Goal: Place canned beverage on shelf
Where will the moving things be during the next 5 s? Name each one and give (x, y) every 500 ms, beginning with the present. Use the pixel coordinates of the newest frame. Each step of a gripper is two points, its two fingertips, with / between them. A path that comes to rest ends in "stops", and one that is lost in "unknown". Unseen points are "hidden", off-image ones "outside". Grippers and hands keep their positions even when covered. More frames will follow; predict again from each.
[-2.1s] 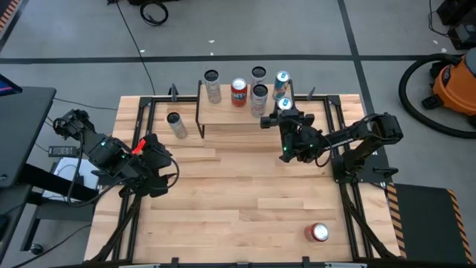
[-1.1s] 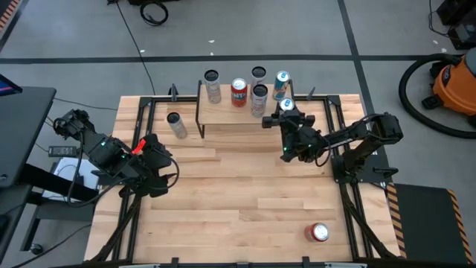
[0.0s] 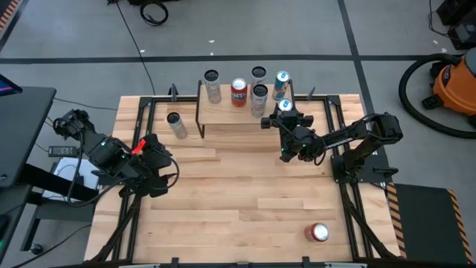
robot's left gripper: (173, 155)/(176, 173) (173, 155)/(176, 173) (173, 155)/(176, 173) (173, 155)/(176, 173) (173, 155)/(176, 173) (173, 155)/(176, 173) (173, 155)/(176, 173) (173, 156)/(177, 174) (173, 156)/(177, 174) (180, 156)/(183, 174) (185, 151)/(188, 169)

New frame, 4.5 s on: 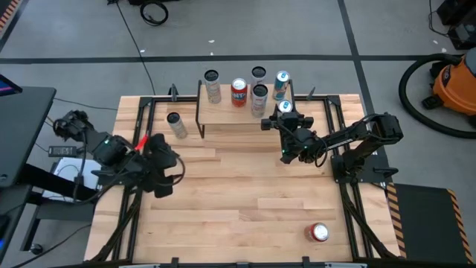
robot's right gripper: (276, 104)/(290, 104) (276, 103)/(292, 102) (275, 99)/(291, 98) (277, 98)/(293, 98) (277, 96)/(293, 95) (276, 92)/(293, 90) (288, 98)/(299, 95) (290, 107)/(291, 107) (293, 112)/(294, 112) (296, 120)/(296, 120) (294, 119)/(294, 119)

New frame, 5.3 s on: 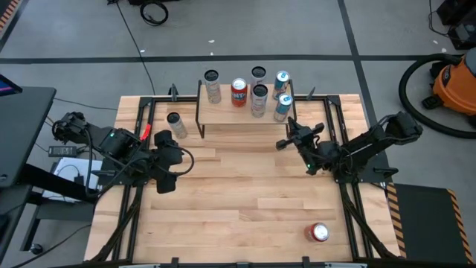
robot's left gripper: (184, 154)/(186, 172) (184, 154)/(186, 172) (184, 154)/(186, 172) (184, 154)/(186, 172) (187, 152)/(189, 170) (191, 158)/(191, 176) (190, 159)/(190, 176) (188, 152)/(189, 169) (190, 141)/(196, 157) (188, 137)/(196, 151) (183, 120)/(191, 133)
robot's right gripper: (289, 117)/(289, 117) (286, 112)/(286, 112) (284, 110)/(284, 110) (285, 117)/(285, 117) (285, 131)/(286, 130) (284, 139)/(286, 137) stops

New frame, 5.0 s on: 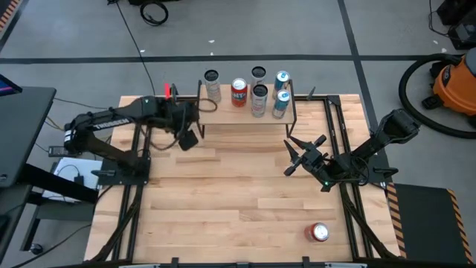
robot's left gripper: (183, 120)/(191, 133) (170, 105)/(180, 116) (168, 106)/(179, 116) (170, 110)/(180, 119) (170, 114)/(180, 124) (171, 117)/(181, 126) (170, 118)/(180, 127) (172, 116)/(181, 125) (171, 116)/(181, 125) (170, 115)/(180, 124) (173, 118)/(182, 127)

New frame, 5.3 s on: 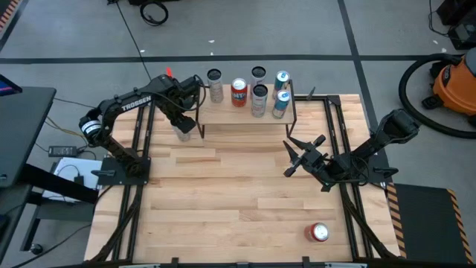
silver can with black lid: (180, 128) (179, 129) (176, 132) (180, 130) (192, 129) (204, 120) (208, 114) (210, 109) stops
robot's left gripper: (173, 118)/(183, 128) (173, 120)/(181, 128) (170, 123)/(177, 132) (172, 123)/(179, 133) (182, 118)/(188, 128) (190, 110)/(197, 121) (198, 100)/(204, 111) (199, 97)/(204, 108) (202, 94)/(207, 106) (200, 94)/(206, 106) (198, 93)/(203, 105)

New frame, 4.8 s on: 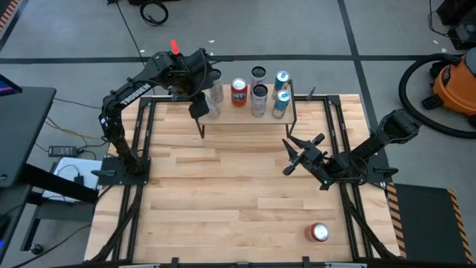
robot's left gripper: (198, 93)/(203, 106) (199, 91)/(205, 105) (200, 87)/(207, 101) (202, 87)/(208, 101) (200, 83)/(207, 98) (194, 82)/(201, 95) (194, 85)/(198, 90) (182, 92)/(182, 92) (185, 100)/(185, 100) (189, 99)/(189, 99) (197, 99)/(197, 99)

